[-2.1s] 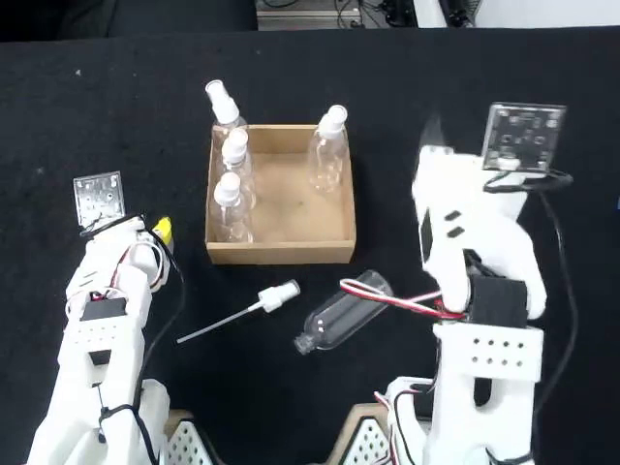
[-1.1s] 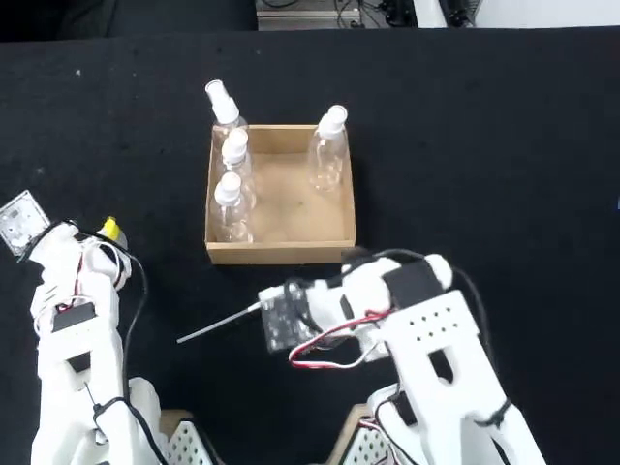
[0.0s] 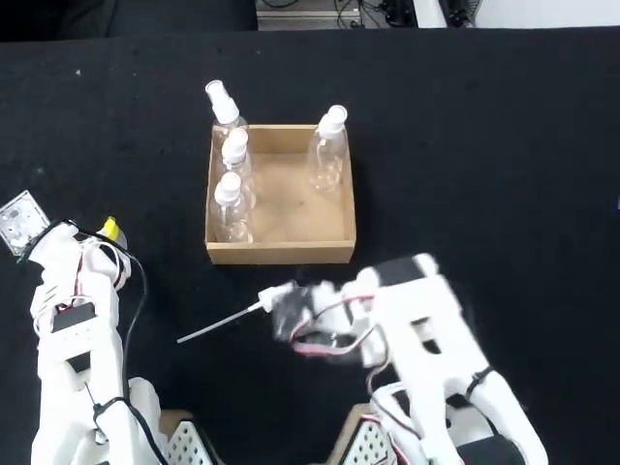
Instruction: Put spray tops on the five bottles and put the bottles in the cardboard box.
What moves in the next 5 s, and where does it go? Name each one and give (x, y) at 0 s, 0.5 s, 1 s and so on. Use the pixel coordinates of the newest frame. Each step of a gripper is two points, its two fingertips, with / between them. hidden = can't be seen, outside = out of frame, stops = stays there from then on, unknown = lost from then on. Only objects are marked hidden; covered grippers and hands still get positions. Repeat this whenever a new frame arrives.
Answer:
clear plastic bottle: (351, 325) (453, 315) (513, 311) (511, 311) (515, 301) (519, 272) (512, 226) (546, 253) (580, 280) (578, 292) (575, 294)
left gripper: (98, 225)/(111, 217) (98, 225)/(111, 217) (98, 225)/(111, 217) (98, 225)/(111, 217) (98, 225)/(111, 217) (103, 224)/(118, 217) (136, 229)/(157, 228) (196, 267)/(217, 283) (257, 306)/(276, 337) (278, 292)/(298, 320) (279, 288)/(299, 314)
right gripper: (362, 341)/(341, 306) (451, 328)/(463, 301) (502, 321)/(535, 299) (499, 321)/(532, 299) (500, 306)/(534, 288) (500, 269)/(538, 256) (492, 215)/(533, 211) (528, 239)/(568, 242) (564, 264)/(604, 273) (562, 275)/(601, 286) (559, 277)/(598, 288)

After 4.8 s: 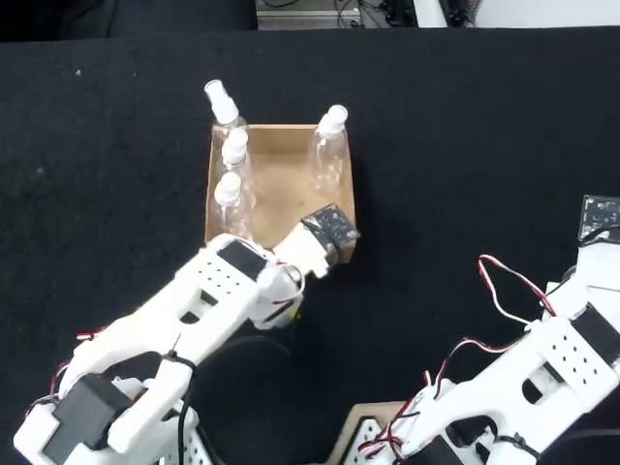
clear plastic bottle: (576, 293) (573, 295) (573, 295) (573, 295) (573, 295) (573, 295) (563, 288) (503, 249) (393, 221) (312, 219) (312, 219)
white spray top with tube: hidden hidden hidden hidden hidden hidden hidden hidden hidden (93, 98) (245, 74)
left gripper: (279, 290)/(297, 316) (280, 286)/(300, 310) (275, 294)/(294, 320) (279, 299)/(296, 326) (274, 312)/(287, 341) (266, 328)/(275, 358) (257, 331)/(264, 354) (216, 268)/(231, 283) (136, 171)/(161, 171) (58, 74)/(107, 58) (215, 46)/(269, 40)
right gripper: (561, 276)/(600, 287) (556, 279)/(595, 289) (556, 279)/(595, 289) (556, 279)/(595, 289) (556, 279)/(595, 289) (556, 279)/(595, 289) (547, 271)/(586, 279) (485, 232)/(528, 232) (369, 210)/(416, 193) (280, 209)/(326, 187) (280, 209)/(326, 187)

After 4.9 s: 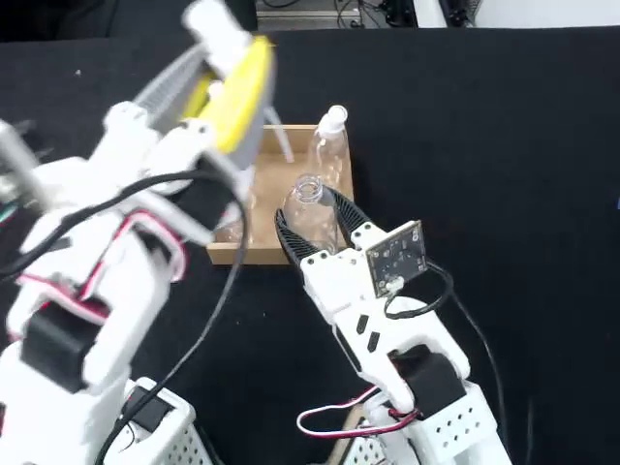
clear plastic bottle: (312, 219) (312, 219) (312, 219) (312, 219) (312, 219) (312, 219) (312, 219) (322, 216) (373, 199) (350, 188) (330, 188)
white spray top with tube: (239, 71) (266, 85) (265, 89) (278, 97) (290, 105) (295, 131) (301, 157) (322, 188) (378, 168) (356, 155) (333, 157)
left gripper: (209, 44)/(263, 37) (240, 55)/(289, 52) (243, 58)/(292, 55) (256, 63)/(304, 62) (268, 69)/(316, 70) (275, 94)/(327, 99) (282, 120)/(338, 129) (238, 135)/(287, 148) (119, 177)/(154, 171) (100, 207)/(128, 198) (103, 215)/(131, 205)
right gripper: (280, 209)/(326, 187) (280, 209)/(326, 187) (280, 209)/(326, 187) (280, 209)/(326, 187) (280, 209)/(326, 187) (280, 209)/(326, 187) (280, 209)/(326, 187) (290, 204)/(338, 184) (343, 179)/(394, 167) (322, 166)/(369, 156) (305, 169)/(349, 158)

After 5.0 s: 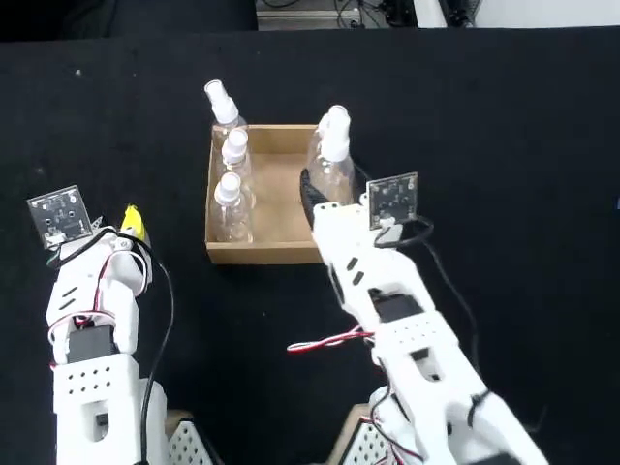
clear plastic bottle: (330, 188) (313, 195) (307, 198) (306, 199) (309, 197) stops
white spray top with tube: (333, 157) (314, 167) (308, 172) (307, 172) (310, 171) stops
right gripper: (305, 169)/(349, 158) (286, 174)/(329, 164) (280, 179)/(323, 170) (280, 180)/(323, 171) (283, 179)/(326, 169) (286, 178)/(329, 167) stops

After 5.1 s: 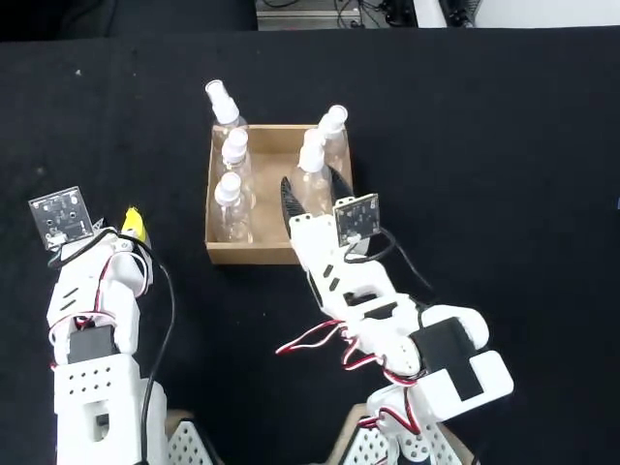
clear plastic bottle: (311, 197) (314, 195) (314, 195) (307, 191) (290, 203) stops
white spray top with tube: (312, 170) (316, 168) (316, 168) (319, 165) (323, 181) stops
clear bottle with white spray top: (328, 150) (328, 150) (328, 150) (329, 145) (328, 124) stops
left gripper: (104, 217)/(132, 207) (103, 217)/(130, 207) (103, 217)/(130, 207) (103, 217)/(130, 207) (103, 217)/(130, 207) (105, 221)/(132, 211) (107, 225)/(134, 216) stops
right gripper: (285, 176)/(328, 165) (288, 175)/(331, 162) (288, 175)/(331, 162) (280, 183)/(329, 166) (280, 183)/(329, 166) (277, 180)/(326, 177) (274, 176)/(324, 189) (270, 172)/(321, 201) (275, 174)/(319, 205) (282, 178)/(318, 209) (292, 177)/(321, 208)

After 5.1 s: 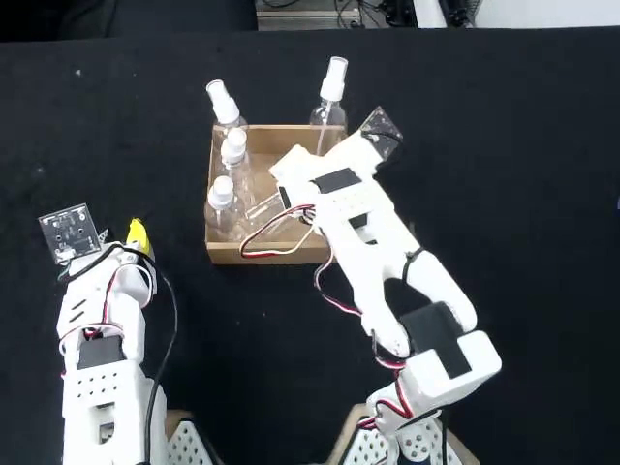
clear plastic bottle: (290, 203) (290, 202) (291, 201) (301, 198) (348, 193) (395, 187) (471, 178) (490, 177) (521, 189) (544, 190) (554, 182)
white spray top with tube: (323, 181) (323, 180) (324, 179) (334, 176) (383, 166) (432, 155) (502, 149) (517, 151) (546, 171) (564, 167) (575, 150)
clear bottle with white spray top: (328, 124) (328, 124) (328, 124) (327, 128) (326, 147) (325, 166) stops
right gripper: (294, 177)/(322, 208) (294, 177)/(320, 208) (294, 177)/(317, 207) (303, 176)/(326, 205) (350, 167)/(376, 196) (396, 158)/(425, 188) (461, 155)/(499, 179) (479, 155)/(520, 175) (509, 169)/(557, 195) (532, 165)/(578, 188) (542, 156)/(583, 177)

